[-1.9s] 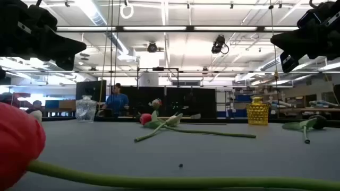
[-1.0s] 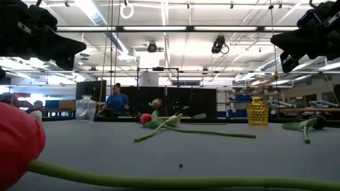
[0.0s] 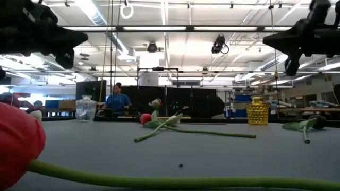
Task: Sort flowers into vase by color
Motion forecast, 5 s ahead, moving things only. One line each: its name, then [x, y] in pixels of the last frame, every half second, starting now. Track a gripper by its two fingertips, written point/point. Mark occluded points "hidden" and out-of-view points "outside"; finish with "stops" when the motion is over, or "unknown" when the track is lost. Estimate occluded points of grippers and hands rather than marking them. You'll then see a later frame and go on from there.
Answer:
robot's left gripper: [87, 38]/[86, 37] [92, 37]/[92, 36] [111, 30]/[111, 29] [128, 36]/[131, 29] [125, 47]/[130, 36] [119, 56]/[122, 47] [115, 59]/[118, 50] [113, 58]/[115, 49] [109, 60]/[112, 50] [108, 62]/[111, 52] [110, 62]/[113, 53]
robot's right gripper: [262, 42]/[262, 44] [257, 34]/[257, 37] [228, 23]/[228, 26] [227, 64]/[229, 67] [263, 74]/[279, 86] [330, 85]/outside outside outside outside outside outside

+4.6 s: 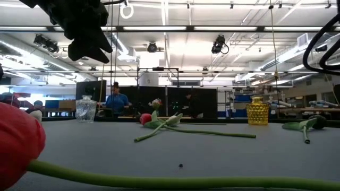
pink tulip: hidden hidden [328, 101] [302, 78] [268, 49] [248, 31] [241, 44] [237, 56] [236, 50] [234, 47] [237, 46]
red tulip: [122, 167] [121, 167] [120, 168] [114, 170] [107, 172] [104, 173] stops
robot's left gripper: [108, 62]/[111, 52] [110, 63]/[113, 53] [112, 57]/[114, 48] [125, 39]/[126, 29] [129, 38]/[131, 28] [131, 36]/[134, 26] [130, 37]/[133, 27] stops
robot's right gripper: outside outside outside [284, 63]/[285, 63] [243, 29]/[244, 29] [244, 24]/[244, 24] [237, 39]/[237, 39] [234, 51]/[234, 51] [229, 37]/[230, 37] [230, 42]/[230, 42] [234, 34]/[235, 34]

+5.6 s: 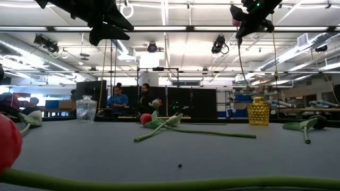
pink tulip: [240, 47] [247, 52] [248, 66] [248, 80] stops
robot's left gripper: [129, 38]/[133, 29] [129, 40]/[133, 31] [127, 41]/[132, 34] [125, 45]/[132, 38] [122, 50]/[129, 44] [120, 55]/[126, 49] [82, 82]/[92, 77] [40, 84]/[58, 78] outside outside outside
robot's right gripper: [236, 38]/[237, 38] [243, 43]/[243, 43] [244, 60]/[248, 60] [254, 49]/[265, 52] [249, 48]/[261, 53] [233, 49]/[245, 57] [214, 61]/[228, 70] [211, 63]/[224, 72] [211, 65]/[222, 74] [213, 67]/[222, 76] [217, 70]/[226, 78]

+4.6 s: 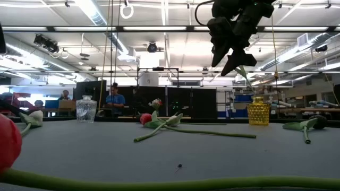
pink tulip: hidden hidden hidden [6, 118] [7, 118] [8, 118] [8, 118] [9, 118] [12, 119] [35, 66] [123, 25]
robot's left gripper: outside outside outside outside outside outside outside outside outside [23, 72]/[24, 71] [131, 21]/[132, 20]
robot's right gripper: [213, 67]/[222, 76] [218, 72]/[227, 79] [218, 73]/[226, 79] [216, 72]/[224, 79] [216, 73]/[224, 79] [222, 79]/[230, 84] [221, 81]/[229, 88] [216, 77]/[224, 85] [216, 78]/[224, 85] [189, 47]/[195, 60] [175, 9]/[181, 28]

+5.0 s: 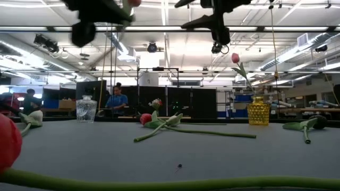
pink tulip: [123, 25] [144, 23] [165, 21] [169, 21] [169, 22] [177, 22] [206, 25] [246, 31] [257, 39] [253, 54] [246, 70]
robot's left gripper: [131, 21]/[132, 20] [163, 1]/outside [168, 1]/[168, 0] [168, 2]/[168, 1] [167, 10]/[167, 9] [160, 32]/[163, 15] [137, 28]/[141, 13] [122, 36]/[128, 22] [133, 24]/[138, 11] [133, 28]/[138, 16] [129, 35]/[135, 23]
robot's right gripper: [175, 9]/[181, 28] outside/[176, 14] outside/[174, 11] [166, 4]/[169, 17] [161, 15]/[162, 17] [167, 22]/[167, 23] [205, 25]/[205, 25] [245, 28]/[245, 28] [260, 40]/[260, 40] [250, 54]/[250, 54] [247, 65]/[249, 65]

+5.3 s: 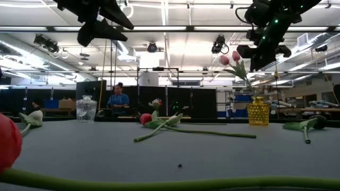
robot's left gripper: [127, 39]/[133, 28] [102, 66]/[111, 56] [77, 79]/[85, 71] [82, 76]/[85, 68] [68, 69]/[67, 58] [32, 67]/[35, 59] [61, 46]/[68, 39] [93, 27]/[98, 18] [107, 40]/[114, 32] [89, 60]/[94, 51] [85, 79]/[90, 70]
robot's right gripper: [251, 71]/[256, 71] [249, 59]/[256, 63] [234, 56]/[241, 61] [223, 76]/[233, 83] [214, 61]/[226, 70] [222, 54]/[235, 65] [221, 55]/[235, 65] [244, 64]/[259, 73] [268, 77]/[280, 84] [259, 78]/[270, 85] [221, 83]/[232, 89]

